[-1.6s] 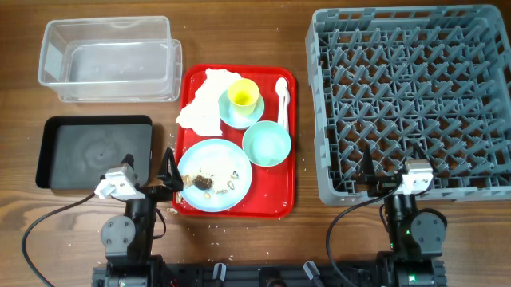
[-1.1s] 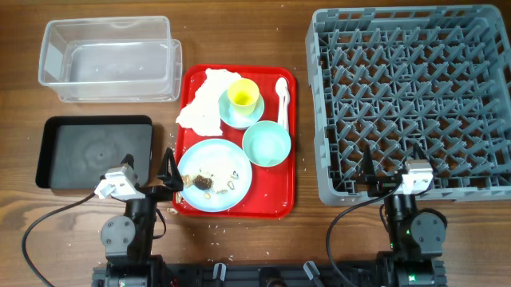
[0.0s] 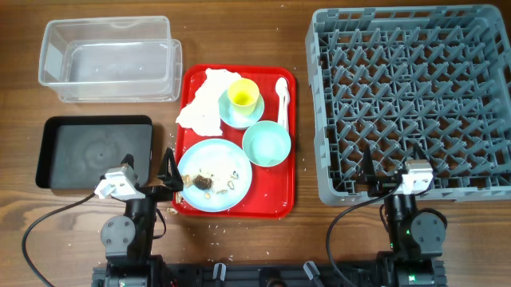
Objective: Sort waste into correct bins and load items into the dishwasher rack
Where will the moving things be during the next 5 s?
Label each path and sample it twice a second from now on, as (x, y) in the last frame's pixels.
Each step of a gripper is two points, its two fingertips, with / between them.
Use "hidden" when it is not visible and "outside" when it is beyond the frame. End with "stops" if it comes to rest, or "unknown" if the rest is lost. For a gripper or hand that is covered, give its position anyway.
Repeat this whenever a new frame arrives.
robot's left gripper: (131, 155)/(169, 150) (131, 155)/(169, 150) (133, 155)/(170, 150) (183, 160)/(195, 161) (178, 150)/(188, 154) (149, 113)/(180, 93) (172, 96)/(210, 86) (190, 109)/(211, 104) (195, 125)/(214, 121) (198, 124)/(214, 121) (207, 123)/(212, 122)

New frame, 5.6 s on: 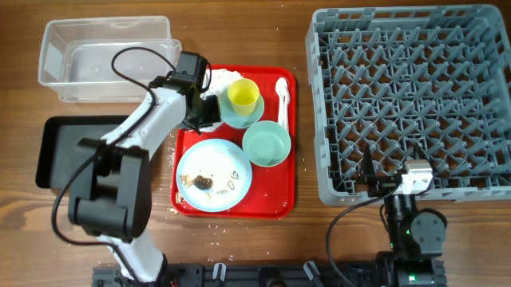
large white napkin: (204, 108) (198, 100) (169, 40) (142, 41) (114, 57) (97, 66) stops
robot's left gripper: (211, 120)/(211, 120) (207, 101)/(207, 101) (172, 47)/(172, 47) (99, 49)/(109, 42) (151, 61)/(169, 52) (194, 90)/(212, 86) (193, 98)/(210, 96) (197, 102)/(212, 101) (203, 109)/(203, 109) (194, 76)/(213, 74) (200, 89)/(217, 86)

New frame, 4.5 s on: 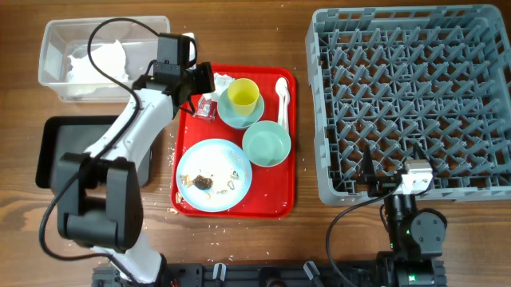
small crumpled white napkin: (218, 85) (218, 85) (217, 84) (190, 54) (140, 71) (129, 75) stops
robot's left gripper: (194, 76)/(213, 74) (200, 89)/(217, 86) (210, 92)/(210, 92) (173, 56)/(173, 56) (106, 71)/(136, 47) (150, 87)/(175, 68) (193, 96)/(216, 88) (186, 98)/(208, 92) (194, 95)/(215, 90) (198, 103)/(218, 100) (201, 100)/(217, 99)

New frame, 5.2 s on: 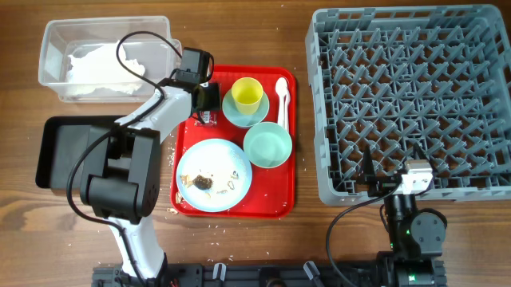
red wrapper: (208, 105) (205, 108) (182, 81) hidden hidden (135, 73) stops
robot's left gripper: (199, 99)/(216, 99) (205, 100)/(205, 100) (190, 59)/(190, 59) (109, 30)/(114, 22) (100, 47)/(121, 15) (86, 63)/(110, 27) (90, 100)/(116, 65) (90, 132)/(118, 97) stops
robot's right gripper: (368, 146)/(413, 144) (367, 146)/(413, 144) (367, 146)/(413, 144) (368, 146)/(413, 144) (368, 146)/(413, 144) (368, 146)/(413, 144) (368, 146)/(413, 144) (367, 146)/(413, 144) (352, 151)/(392, 142) (377, 143)/(360, 147) (391, 110)/(400, 104)

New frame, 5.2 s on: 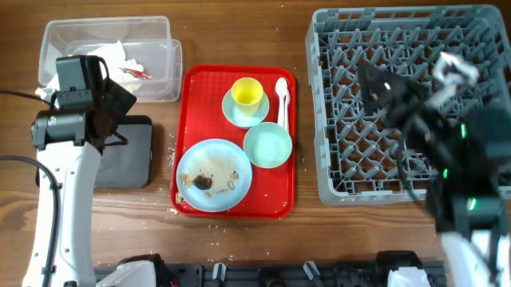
mint green bowl: (267, 145) (267, 145) (267, 145) (267, 145) (267, 145) (288, 129) (309, 114) (349, 100) (379, 103) (379, 107) (392, 118)
robot's right gripper: (357, 64)/(380, 70) (255, 124)/(295, 112) (243, 132)/(283, 128) (234, 155)/(264, 148) (239, 144)/(251, 144) (245, 146)/(250, 146) (245, 150)/(245, 150) (338, 79)/(339, 79) (375, 99)/(376, 99) (386, 97)/(385, 97) (400, 105)/(401, 109)

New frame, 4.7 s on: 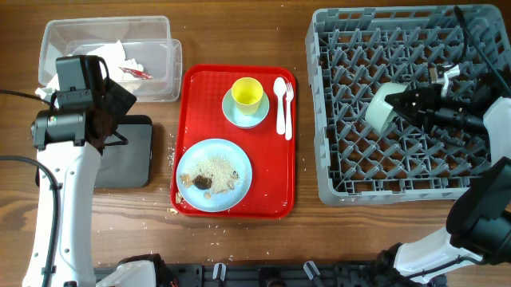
mint green bowl: (386, 108) (395, 124) (403, 138) stops
robot's right gripper: (387, 100)/(387, 101) (415, 110)/(423, 121) (407, 114)/(408, 115) (416, 140)/(416, 140) (297, 90)/(316, 90) (242, 116)/(274, 108) (224, 87)/(262, 83) (209, 91)/(242, 71) (209, 97)/(228, 82) (224, 103)/(243, 92) (233, 108)/(242, 103)

